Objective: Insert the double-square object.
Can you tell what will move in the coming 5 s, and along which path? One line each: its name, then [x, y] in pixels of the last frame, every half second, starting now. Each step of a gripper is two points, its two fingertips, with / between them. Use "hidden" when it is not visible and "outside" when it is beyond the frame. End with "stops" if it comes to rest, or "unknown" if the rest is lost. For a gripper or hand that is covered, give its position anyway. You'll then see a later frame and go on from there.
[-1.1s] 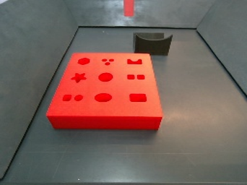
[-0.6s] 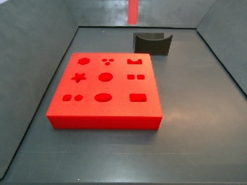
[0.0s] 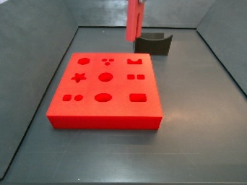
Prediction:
red double-square peg: [135, 13] [133, 21] [132, 28] [137, 33] [148, 40] [146, 50] [140, 58] [138, 57] [136, 61] [137, 65] [137, 75]
gripper: [145, 2]/outside [141, 15]/[128, 9] [137, 25]/[129, 17] [139, 31]/[136, 23] [150, 38]/[150, 30] [146, 47]/[146, 39] [141, 55]/[140, 47] [140, 55]/[138, 46] [138, 58]/[136, 49] [138, 62]/[138, 53] [138, 74]/[137, 66]

